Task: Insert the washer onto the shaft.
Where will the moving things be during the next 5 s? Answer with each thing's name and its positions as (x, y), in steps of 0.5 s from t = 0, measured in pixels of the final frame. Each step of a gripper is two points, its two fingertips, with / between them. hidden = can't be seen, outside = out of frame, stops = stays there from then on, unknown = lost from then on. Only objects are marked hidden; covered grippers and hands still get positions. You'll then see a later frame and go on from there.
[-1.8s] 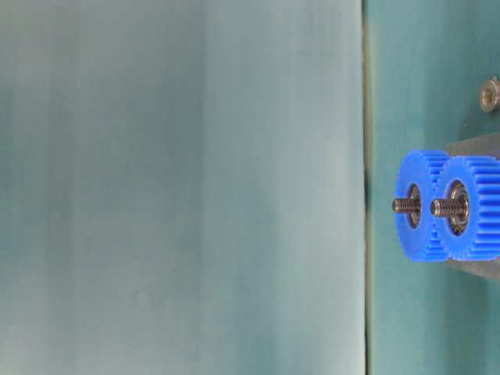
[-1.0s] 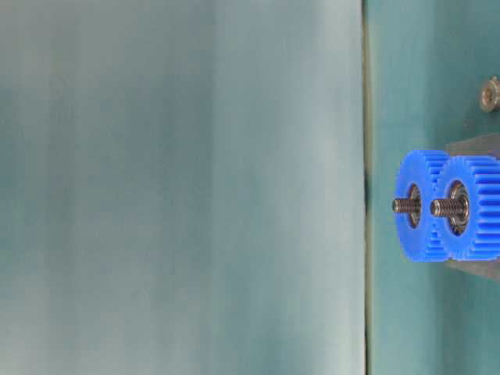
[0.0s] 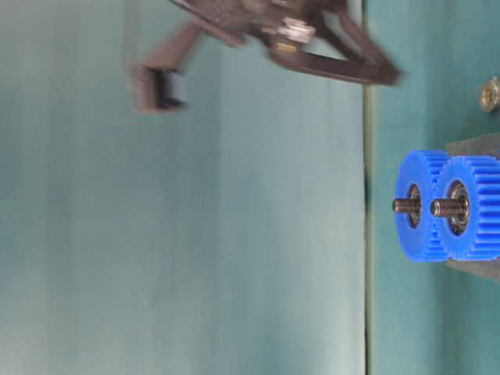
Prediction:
metal washer: (490, 95) (490, 95) (490, 95) (490, 95) (490, 95) (479, 101) (415, 136) (377, 183) (385, 199) (392, 204) (398, 206)
robot's right gripper: (408, 86)/(381, 85) (487, 93)/(445, 98) (496, 103)/(463, 106) (491, 103)/(467, 104) outside/(470, 102) outside/(487, 99) (428, 107)/(414, 108) (377, 192)/(365, 190) (391, 210)/(378, 208) (394, 214)/(381, 212) (403, 216)/(389, 214)

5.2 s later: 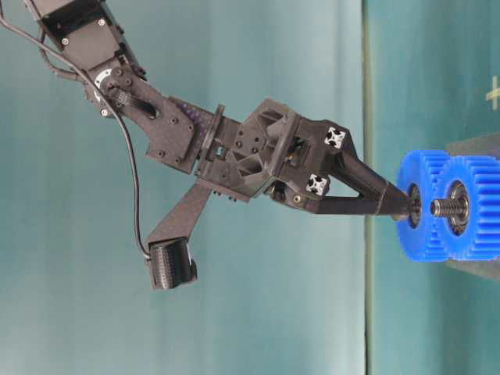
metal washer: (401, 207) (412, 205) stops
metal washer: hidden hidden hidden hidden hidden hidden hidden (435, 145) (434, 179) (428, 206) (434, 208)
robot's right gripper: (402, 217)/(388, 215) (389, 218)/(358, 212) (445, 86)/(403, 108) outside/(486, 79) outside outside outside (472, 103)/(453, 109) (433, 192)/(415, 192) (434, 209)/(417, 207) (442, 210)/(424, 208)

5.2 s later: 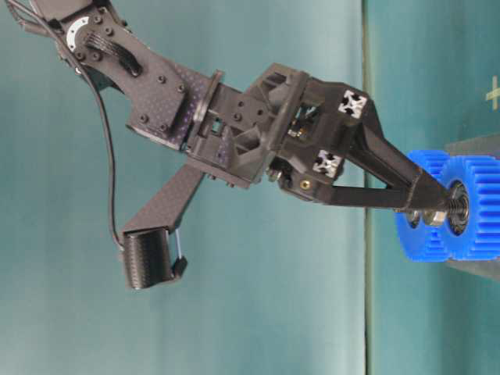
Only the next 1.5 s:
metal washer: (436, 209) (440, 209) (453, 207) (457, 207)
robot's right gripper: (444, 210)/(425, 208) (449, 210)/(430, 208) (446, 215)/(402, 209) (360, 190)/(334, 190)

